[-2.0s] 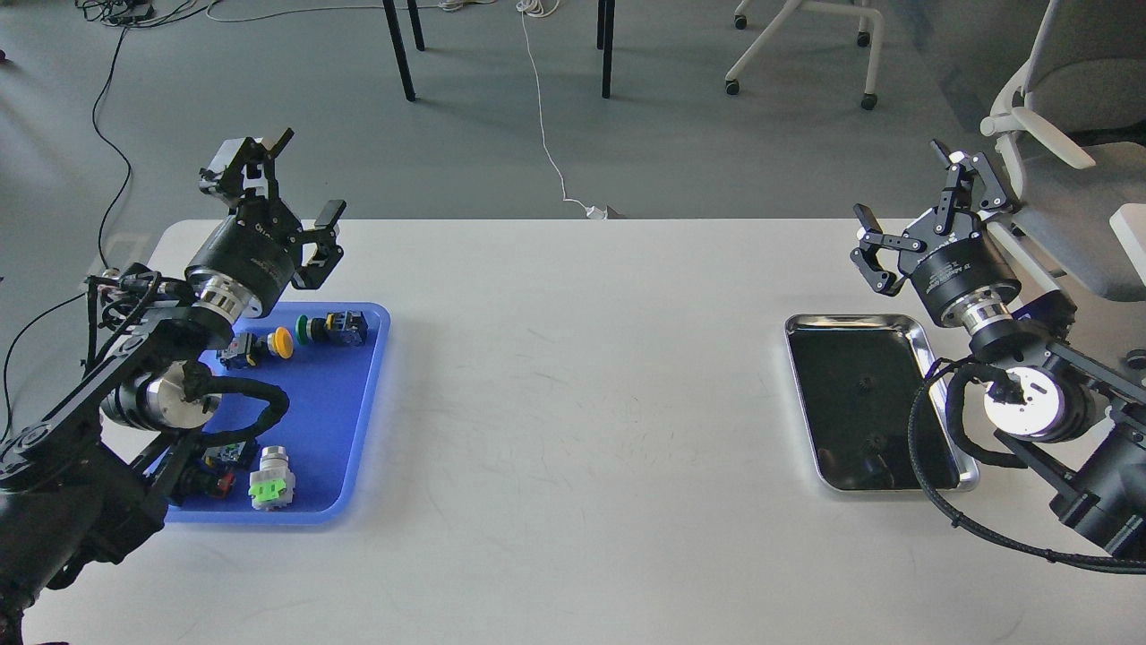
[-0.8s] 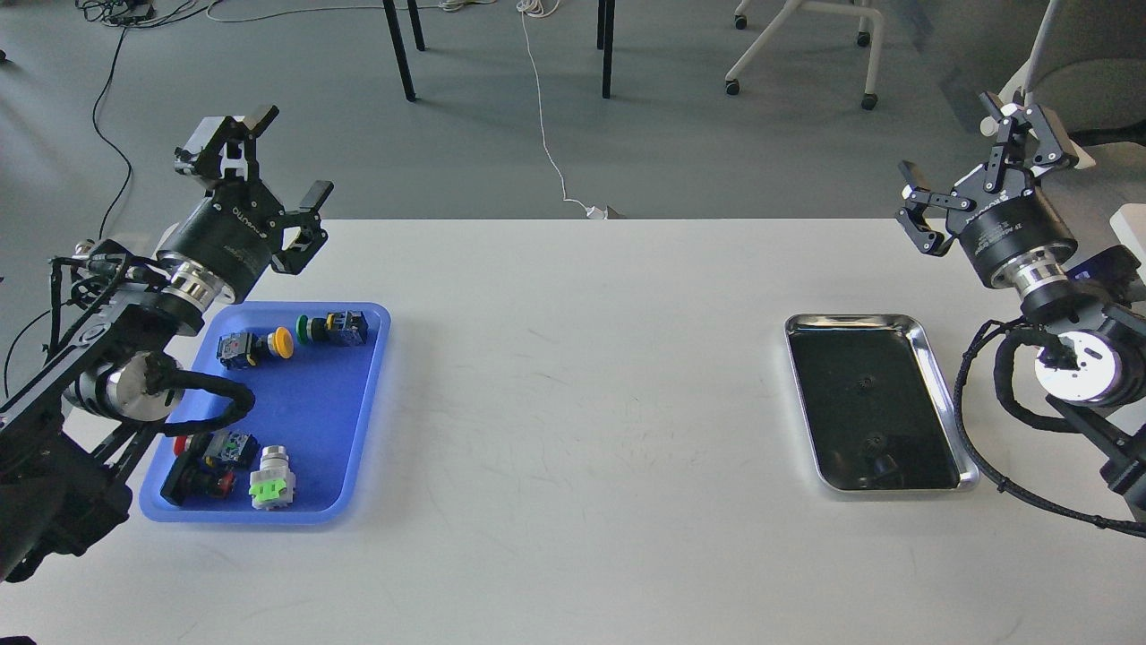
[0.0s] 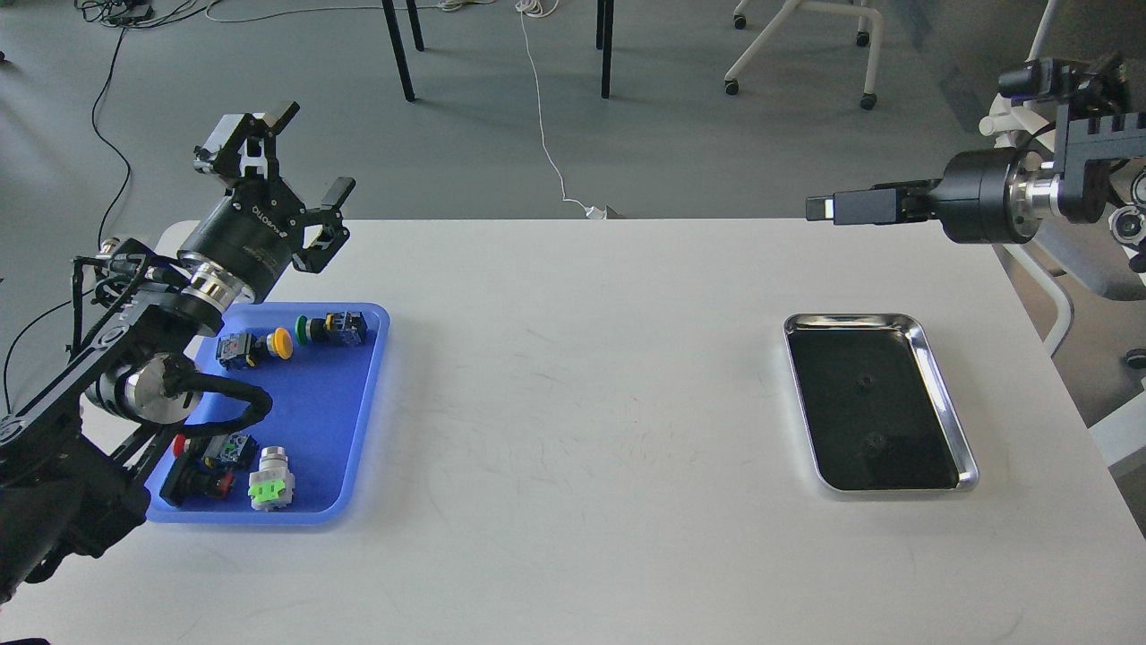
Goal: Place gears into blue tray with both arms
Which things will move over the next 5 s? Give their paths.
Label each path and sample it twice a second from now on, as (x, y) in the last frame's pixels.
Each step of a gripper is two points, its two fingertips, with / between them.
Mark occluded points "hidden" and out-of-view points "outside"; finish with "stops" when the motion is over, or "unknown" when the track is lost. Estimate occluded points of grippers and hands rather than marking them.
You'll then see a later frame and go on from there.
small black gear: (867, 380) (867, 380) hidden (867, 380) (867, 380) (867, 380) (867, 380) (867, 380) (777, 324) (626, 341) (593, 384)
robot's right gripper: (810, 211)/(863, 205) (830, 349)/(870, 301) (843, 381)/(877, 344) (854, 392)/(889, 360) (847, 388)/(876, 361) (848, 390)/(869, 370) (858, 387)/(869, 377) (858, 386)/(867, 378) (821, 318)/(830, 310) (596, 353)/(604, 342) (584, 391)/(592, 382)

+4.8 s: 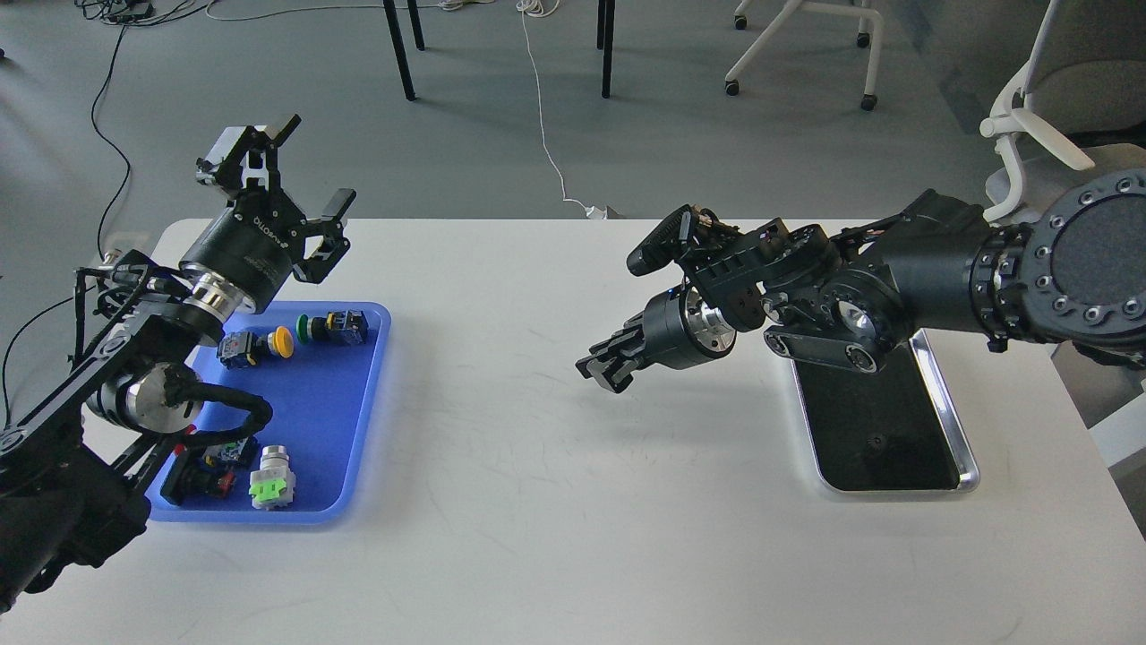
small black gear: (589, 371) (600, 406) (611, 427) (616, 428) (616, 428) (616, 428) hidden hidden hidden (616, 428) (616, 428)
robot's left gripper: (290, 122)/(345, 189) (289, 125)/(343, 192) (287, 126)/(342, 193) (287, 126)/(342, 193) (281, 122)/(336, 190) (383, 152)/(408, 216) (637, 404)/(597, 362) (669, 441)/(643, 379) (628, 451)/(606, 401) (626, 449)/(610, 416) (618, 432)/(614, 424)
robot's right gripper: (587, 368)/(596, 358) (585, 414)/(595, 404) (612, 430)/(624, 416) (595, 428)/(631, 383) (525, 247)/(570, 266) (851, 129)/(802, 197) (947, 187)/(880, 242) (943, 191)/(877, 247) stops

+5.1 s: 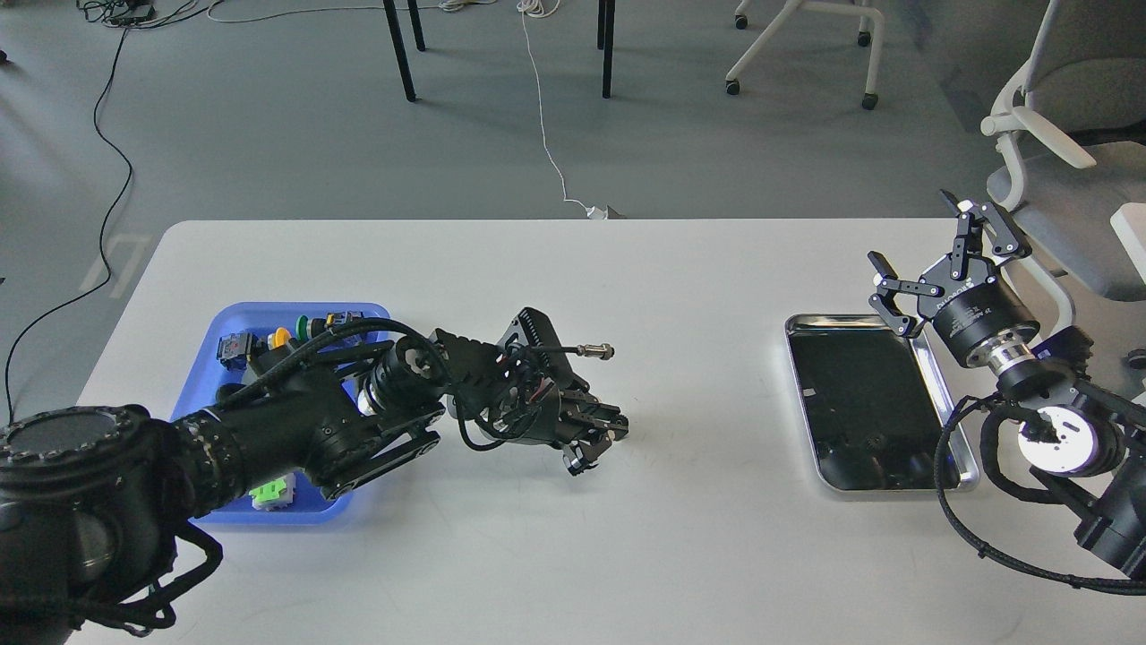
small black gear: (616, 428) (525, 351) (284, 390) (275, 397) (267, 404) stops
robot's left gripper: (621, 431)/(618, 423) (509, 354)/(504, 344) (291, 394)/(285, 386) (258, 413)/(247, 398) (273, 402)/(237, 359) (445, 198)/(403, 197) (396, 78)/(439, 146) (349, 170)/(398, 230) (350, 165)/(399, 226) (352, 161)/(402, 223) (349, 154)/(401, 216)
robot's right gripper: (939, 194)/(875, 250) (935, 198)/(872, 254) (925, 201)/(862, 257) (922, 201)/(859, 257) (921, 200)/(858, 256) (920, 197)/(857, 253) (923, 181)/(860, 240) (838, 212)/(846, 266) (914, 429)/(963, 390) (877, 446)/(912, 405) (869, 453)/(896, 419)

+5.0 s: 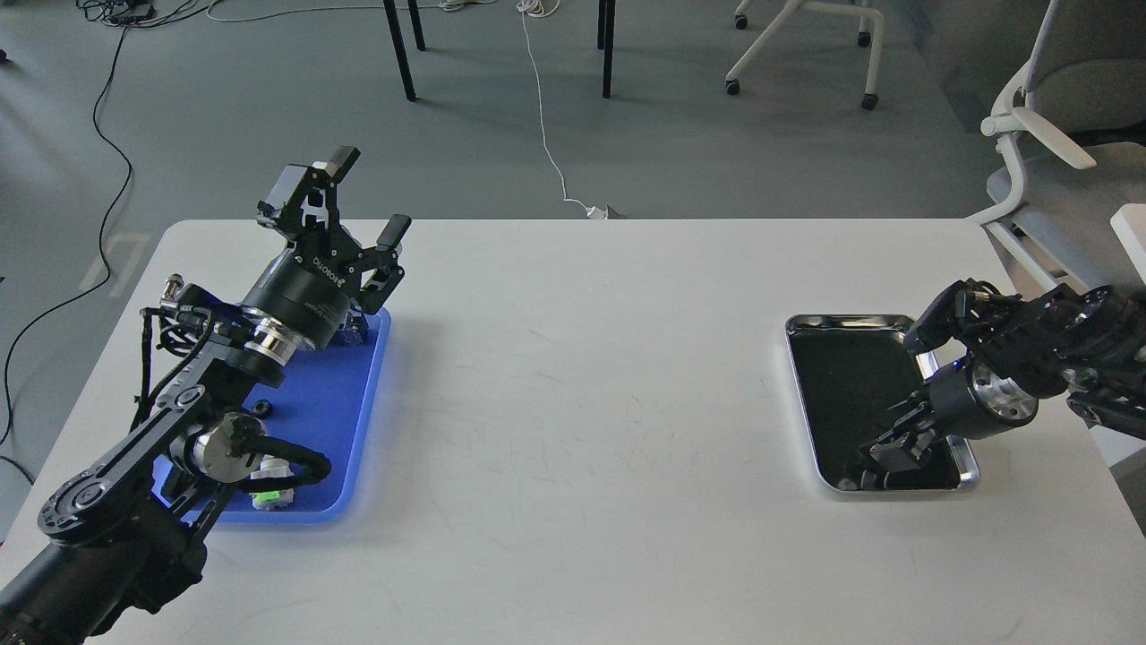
small black gear: (876, 441) (876, 441) (841, 408) (807, 375) (721, 365) (634, 413) (625, 429) (625, 430) (625, 430) (625, 430) hidden
robot's left gripper: (349, 154)/(401, 216) (346, 151)/(398, 213) (347, 152)/(399, 214) (346, 152)/(398, 214) (350, 153)/(401, 215) (345, 153)/(396, 215) (346, 162)/(397, 224) (343, 161)/(395, 223) (345, 159)/(398, 221) (397, 150)/(437, 210) (677, 409)/(638, 363)
robot's right gripper: (869, 454)/(895, 420) (859, 456)/(881, 426) (866, 452)/(876, 439) (860, 426)/(868, 414) (711, 368)/(721, 357) (622, 422)/(631, 409) (615, 440)/(626, 423) (605, 445)/(638, 397) (623, 238)/(666, 252) (819, 185)/(784, 248) (901, 206)/(844, 263)

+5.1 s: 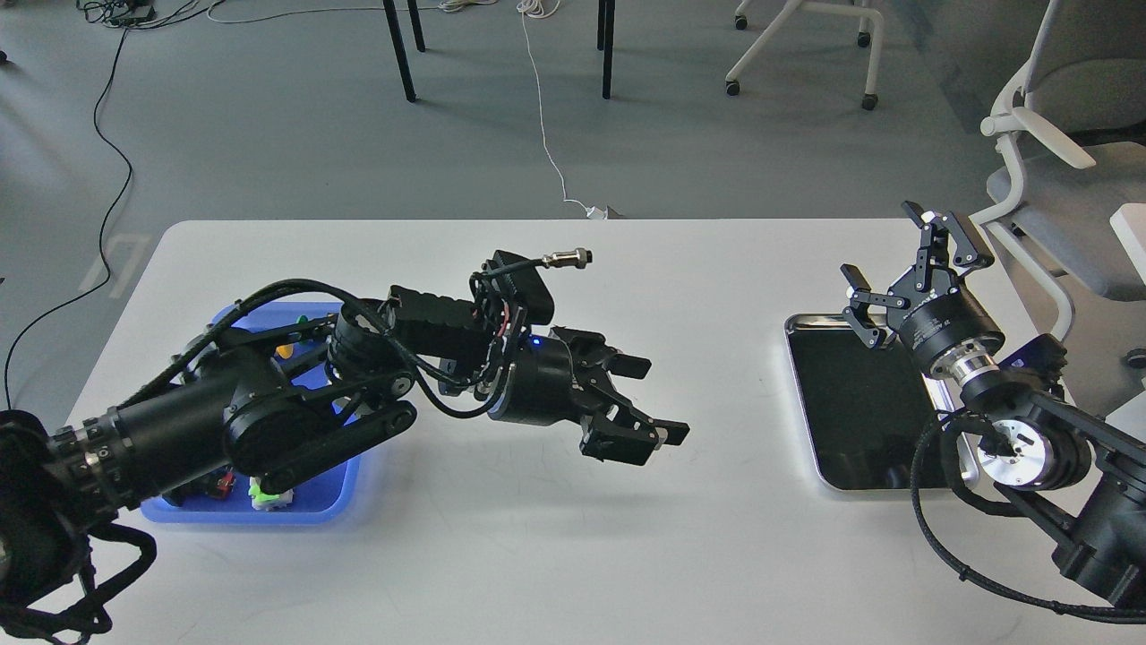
small black gear: hidden hidden hidden (625, 430) (544, 378) (463, 325) (365, 354) (332, 376) (313, 389) stops
robot's left gripper: (682, 434)/(648, 374) (663, 438)/(638, 385) (644, 453)/(623, 408) (636, 444)/(626, 425) (634, 438)/(629, 427) (491, 324)/(483, 312) (357, 384)/(347, 372) (332, 388)/(318, 373) (322, 380)/(281, 342) (419, 182)/(396, 211) (329, 195)/(368, 252)
robot's right gripper: (908, 206)/(850, 263) (911, 207)/(853, 264) (911, 210)/(853, 267) (910, 211)/(853, 268) (910, 211)/(853, 268) (907, 213)/(850, 269) (899, 214)/(842, 270) (898, 213)/(841, 270) (898, 214)/(841, 271) (892, 207)/(835, 264) (865, 215)/(816, 275)

